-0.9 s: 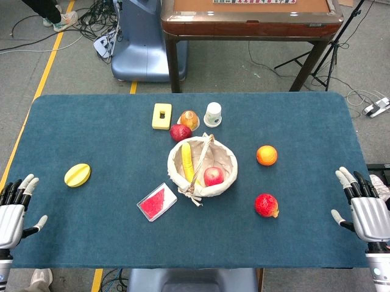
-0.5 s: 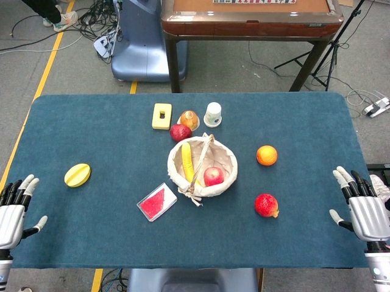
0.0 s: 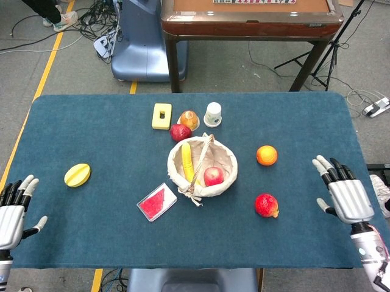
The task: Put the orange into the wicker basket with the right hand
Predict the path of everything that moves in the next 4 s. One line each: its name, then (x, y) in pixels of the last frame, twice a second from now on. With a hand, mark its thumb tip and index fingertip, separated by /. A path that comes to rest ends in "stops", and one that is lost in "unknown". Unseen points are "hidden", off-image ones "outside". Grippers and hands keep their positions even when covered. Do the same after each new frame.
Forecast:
orange: (267, 155) (267, 155) (267, 155) (266, 155) (257, 152) (243, 155) (218, 159) (200, 162) (200, 161)
left robot hand: (46, 218)/(38, 180) (42, 218)/(32, 181) (37, 219)/(26, 181) (34, 220)/(22, 183) (35, 219)/(24, 182) (38, 218)/(26, 181) (36, 219)/(24, 182) (37, 217)/(26, 180) (44, 213)/(35, 176)
right robot hand: (318, 200)/(314, 161) (289, 181)/(279, 145) (275, 169)/(266, 136) (268, 166)/(261, 138) (259, 164)/(252, 139) (245, 168)/(237, 143) (236, 174)/(224, 142) (272, 174)/(265, 139) (321, 189)/(322, 152)

